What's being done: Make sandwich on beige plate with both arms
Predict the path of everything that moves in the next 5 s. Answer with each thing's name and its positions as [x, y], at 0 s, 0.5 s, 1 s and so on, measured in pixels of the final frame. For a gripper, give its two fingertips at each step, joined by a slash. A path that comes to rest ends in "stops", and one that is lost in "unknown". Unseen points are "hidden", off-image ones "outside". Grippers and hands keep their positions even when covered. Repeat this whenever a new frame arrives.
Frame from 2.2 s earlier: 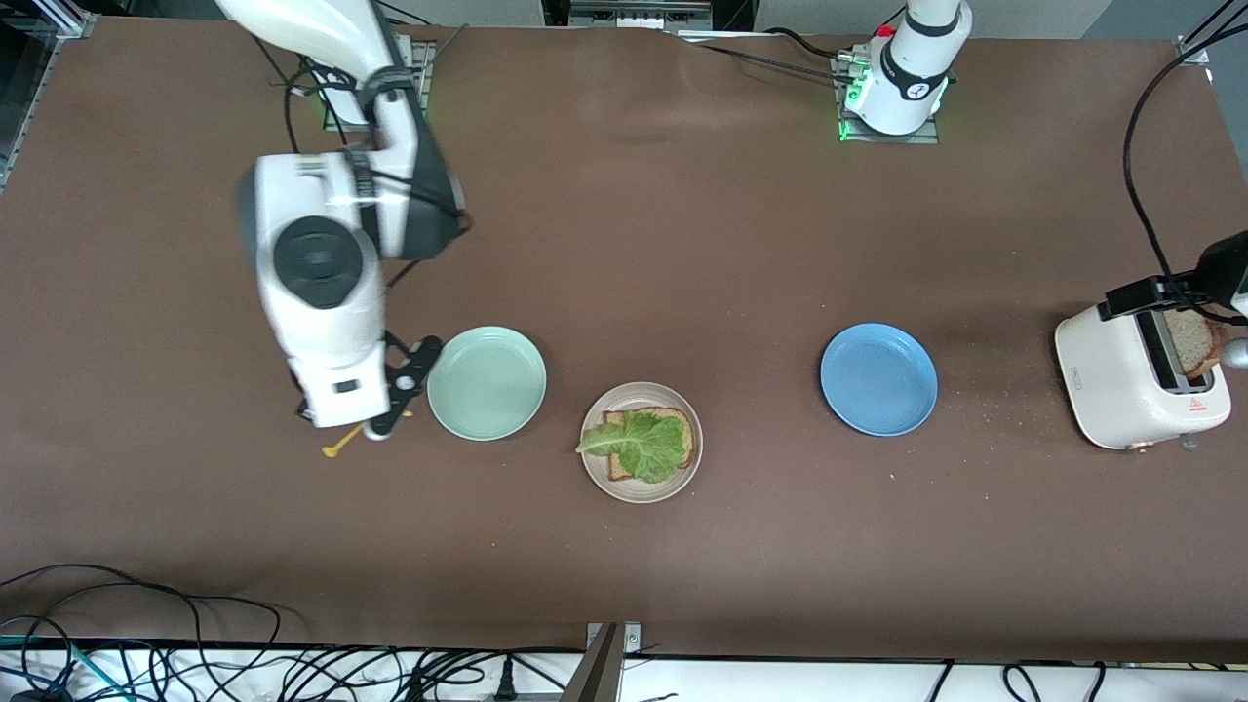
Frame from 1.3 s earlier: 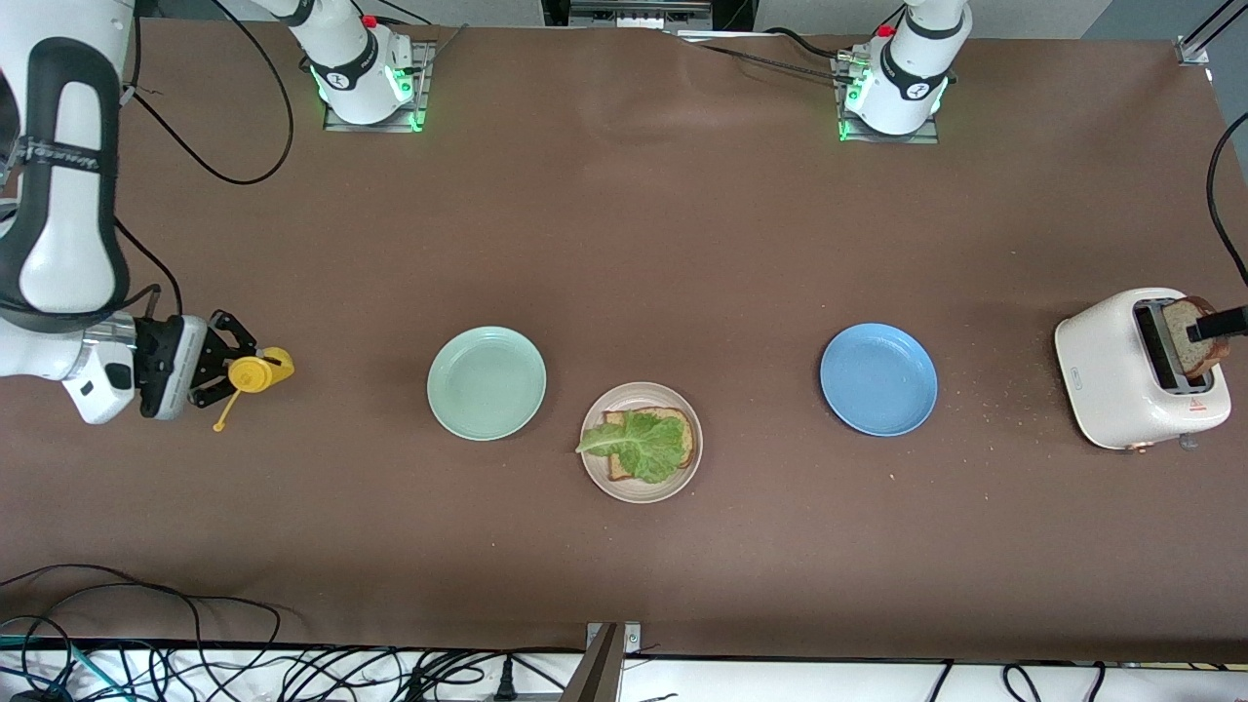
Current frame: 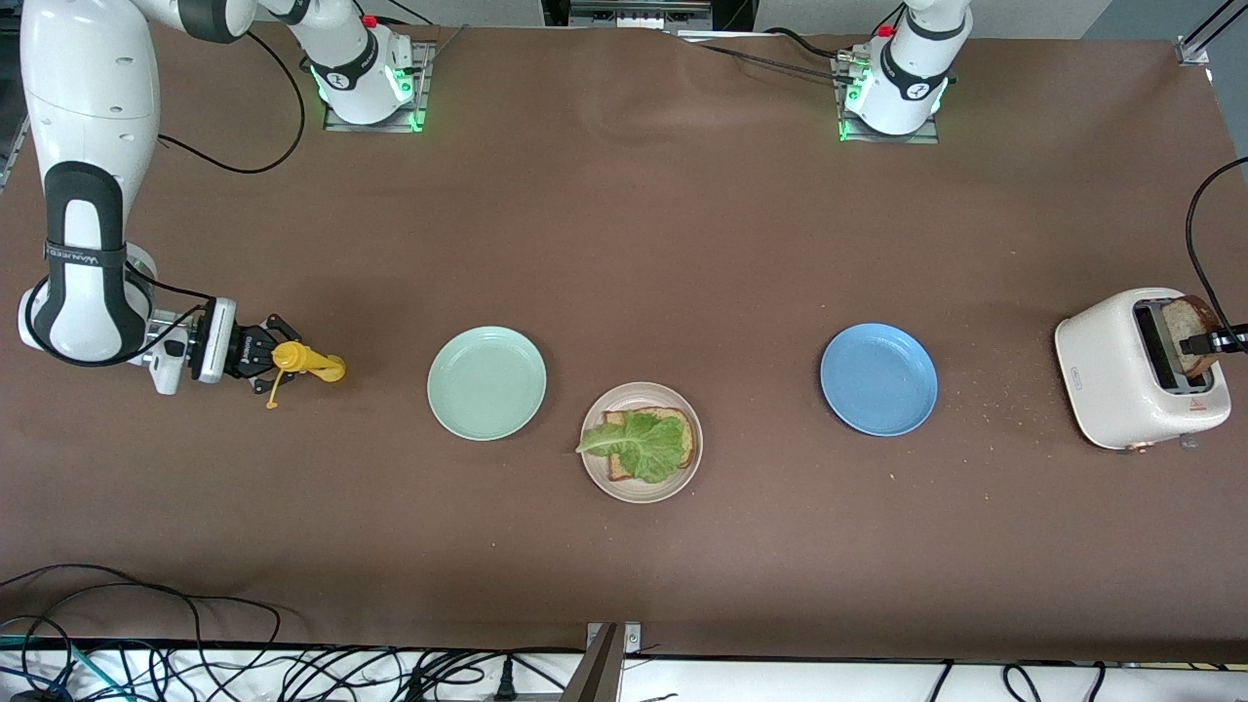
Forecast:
slice of toast: [1189, 339] [1200, 333] [1211, 326] [1144, 328] [1041, 335] [948, 346] [860, 375] [770, 421] [700, 414] [665, 412] [656, 429]
robot's left gripper: [1184, 347]/[1212, 342] [1208, 335]/[1216, 334] [1236, 321]/[1242, 320] [1212, 315]/[1218, 315] [1093, 324]/[1096, 325] [970, 343]/[972, 345] [910, 373]/[911, 374] [804, 421]/[806, 420] [732, 413]/[732, 412] [693, 406]/[694, 404] [693, 426]/[694, 424]
robot's right gripper: [325, 363]/[326, 358] [324, 376]/[329, 351] [309, 388]/[319, 337] [245, 379]/[257, 327] [200, 393]/[221, 346] [212, 391]/[244, 364] [196, 369]/[242, 360] [181, 343]/[244, 345] [130, 324]/[205, 325] [110, 324]/[188, 322] [121, 322]/[193, 322]

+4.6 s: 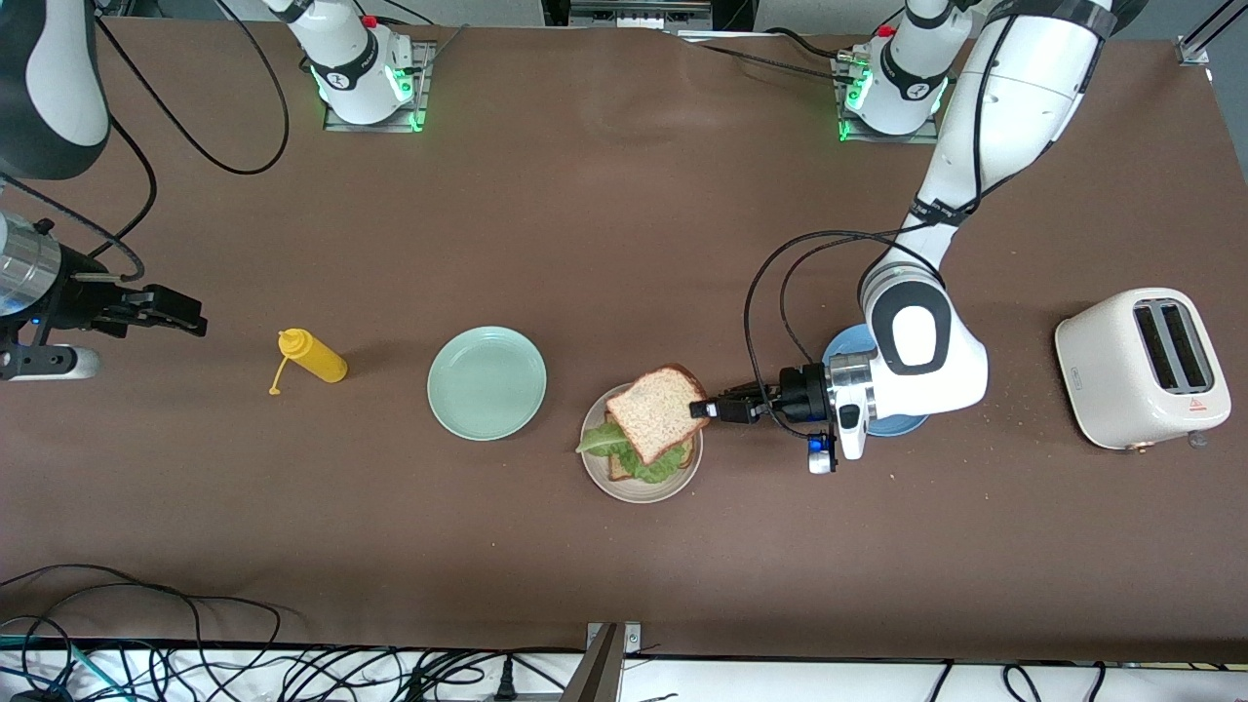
slice of toast: [657, 411] [655, 435] [643, 447] [638, 446] [634, 445] [635, 444] stops
robot's left gripper: [690, 408]/[691, 407] [689, 429]/[690, 427] [677, 439]/[678, 437] [667, 434]/[667, 432] [666, 436]/[668, 432] [673, 440]/[679, 426] [682, 443]/[687, 428] [701, 434]/[713, 424] [772, 414]/[800, 416] [849, 381]/[893, 393] [932, 344]/[989, 356]
robot's right gripper: [126, 329]/[199, 328] [125, 319]/[196, 319] [142, 302]/[213, 301] [135, 306]/[210, 304] [108, 314]/[184, 314] [129, 319]/[205, 317] [132, 321]/[207, 319] [133, 322]/[208, 320] [147, 319]/[218, 323] stops

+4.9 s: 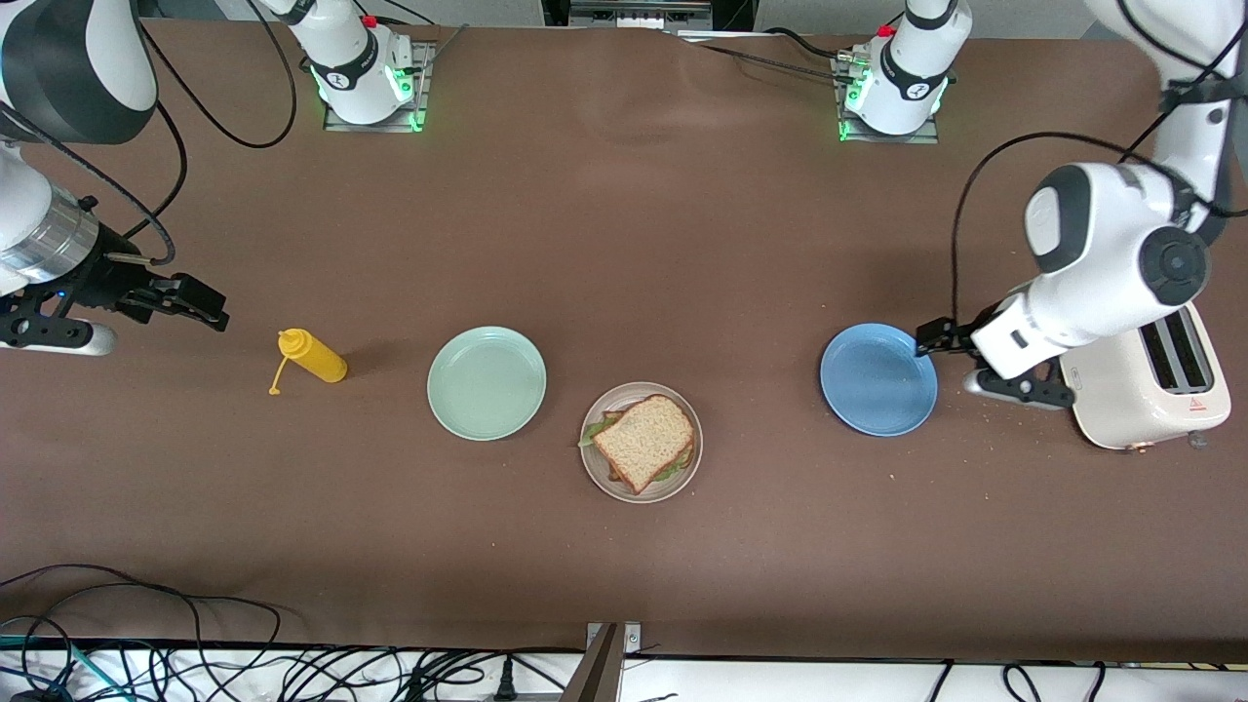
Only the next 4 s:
robot's left gripper: [915, 352]/[970, 364] [990, 302]/[1054, 314] [1019, 271]/[1090, 284] [1047, 249]/[1123, 262] [1058, 236]/[1136, 249] [1056, 234]/[1134, 247] [1065, 246]/[1142, 259] [1059, 254]/[1136, 267] [1060, 255]/[1136, 268]

